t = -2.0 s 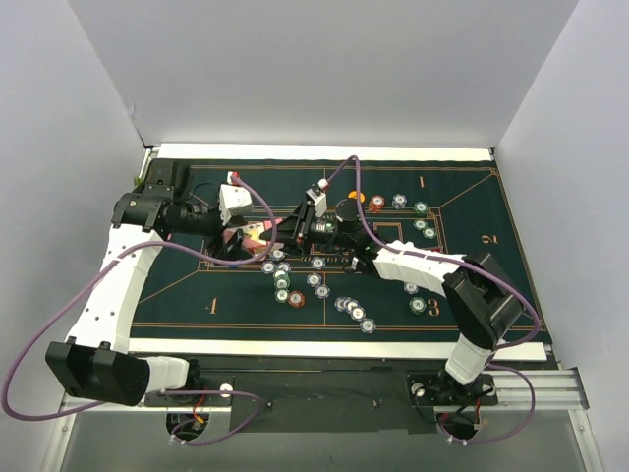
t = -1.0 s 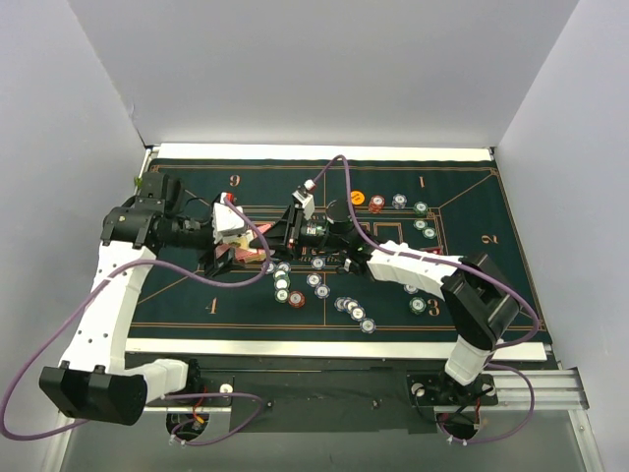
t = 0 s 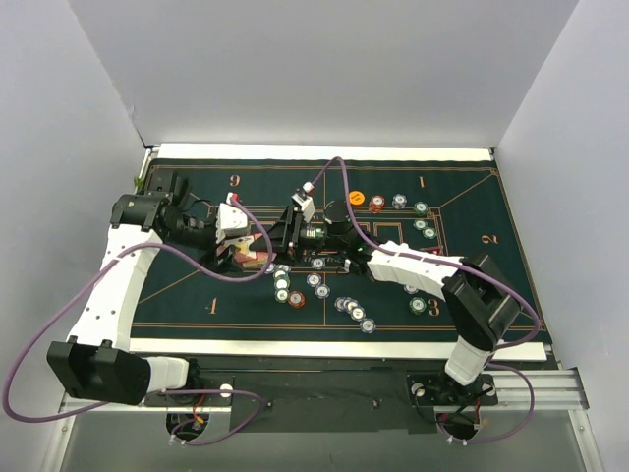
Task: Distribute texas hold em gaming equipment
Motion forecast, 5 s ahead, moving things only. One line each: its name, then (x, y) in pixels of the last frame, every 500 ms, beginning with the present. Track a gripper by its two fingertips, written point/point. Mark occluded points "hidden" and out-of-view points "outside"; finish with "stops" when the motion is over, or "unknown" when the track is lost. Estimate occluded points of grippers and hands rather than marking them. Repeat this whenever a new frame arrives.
red-backed playing card: hidden (260, 259) (261, 258) (261, 257) (263, 257) (264, 258) (266, 258) (271, 256) (277, 251) (286, 229) (301, 191)
right gripper: (249, 247)/(257, 256) (264, 249)/(272, 258) (271, 256)/(278, 263) (270, 255)/(279, 263) (272, 255)/(280, 263) (274, 256)/(282, 263) (275, 257)/(281, 262) (276, 258)/(281, 261) (286, 251)/(289, 254) (297, 225)/(301, 229) (300, 195)/(304, 198)

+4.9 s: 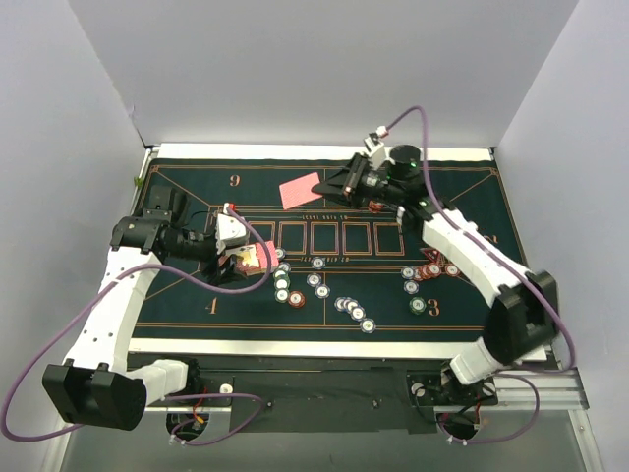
red-backed playing card: (260, 255) (260, 254) (260, 254) (260, 254) (260, 251) (261, 250) (266, 249) (270, 247) (275, 245) (279, 244) (285, 238)
right gripper: (312, 189)/(316, 192) (269, 212)/(274, 217) (247, 221)/(260, 231) (262, 201)/(280, 218) (271, 224)/(288, 241) (266, 247)/(281, 260) (269, 246)/(280, 255) (272, 245)/(279, 250) (282, 238)/(287, 242) (290, 230)/(297, 240) (295, 228)/(301, 233)

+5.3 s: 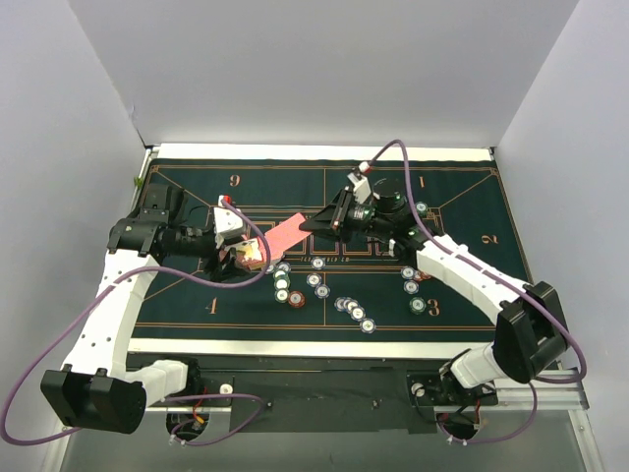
red-backed playing card: (288, 234) (322, 198) (339, 191) (341, 199) (340, 203) (340, 203) hidden hidden (340, 203) stops
red-backed playing card: hidden (263, 248) (263, 244) (263, 242) (264, 242) (265, 245) (266, 248) (269, 248) (274, 247) (281, 243) (282, 243)
right gripper: (299, 226)/(303, 229) (331, 193)/(335, 196) (347, 185)/(351, 188) (349, 182)/(360, 191) (336, 177)/(364, 197) (286, 239)/(305, 257) (263, 244)/(282, 259) (263, 244)/(279, 254) (272, 241)/(278, 245) (285, 235)/(289, 239) (291, 231)/(296, 237)

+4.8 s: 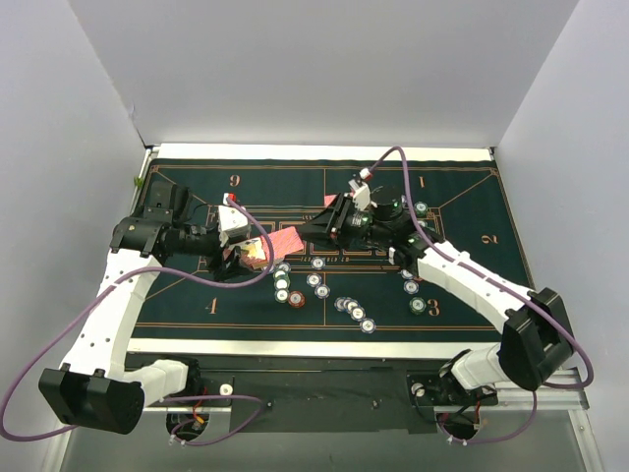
red-backed playing card: (282, 243) (282, 243) (296, 236) (355, 253) (383, 279) (386, 282) (382, 280) stops
right gripper: (296, 229)/(301, 236) (282, 235)/(286, 238) (307, 229)/(311, 232) (365, 248)/(369, 251) (390, 275)/(394, 278) (395, 278)/(399, 281) (390, 272)/(402, 282) (390, 258)/(409, 273) (333, 226)/(359, 246) (271, 242)/(289, 258) (265, 243)/(282, 254)

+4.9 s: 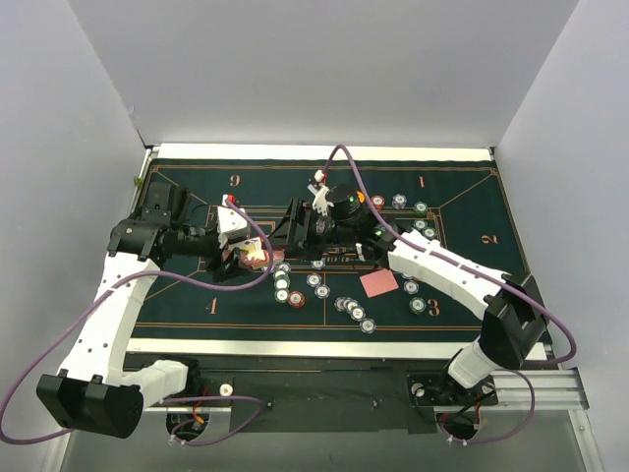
red-backed playing card: (266, 248) (275, 245) (291, 233) (307, 221) (287, 221) (250, 229) (242, 235) stops
right gripper: (262, 244)/(283, 258) (277, 239)/(281, 242) (295, 226)/(299, 229) (313, 212)/(317, 215) (291, 212)/(295, 215) (253, 218)/(258, 223) (246, 215)/(261, 229) (251, 197)/(274, 216) (267, 178)/(291, 200) (273, 201)/(296, 219) (274, 215)/(300, 229)

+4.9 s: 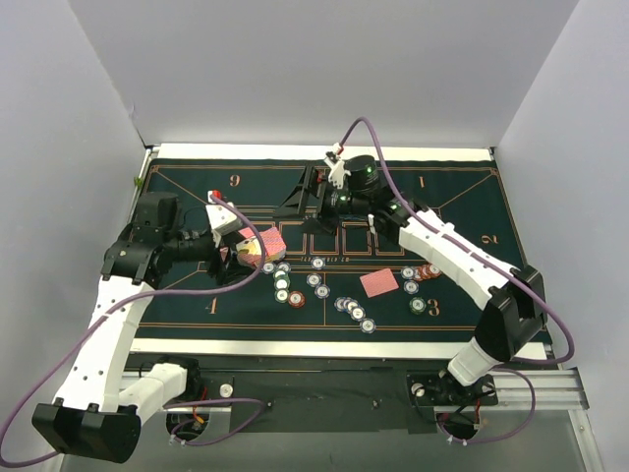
red card box with deck: (260, 247) (263, 237) (263, 231) (262, 232) (261, 234) (260, 234) (259, 240) (262, 250) (266, 252) stops
left gripper: (250, 240)/(254, 269) (250, 231)/(256, 260) (251, 225)/(259, 253) (248, 228)/(257, 256) (247, 231)/(255, 258) (246, 230)/(254, 258) (246, 235)/(254, 263) (252, 242)/(256, 271) (257, 243)/(260, 273) stops
right gripper: (273, 215)/(299, 229) (279, 210)/(306, 226) (276, 206)/(305, 224) (267, 209)/(298, 228) (268, 209)/(298, 227) (272, 208)/(301, 227) (277, 216)/(305, 233) (285, 219)/(311, 235) (278, 234)/(300, 251) (272, 244)/(292, 259) (274, 241)/(293, 257)

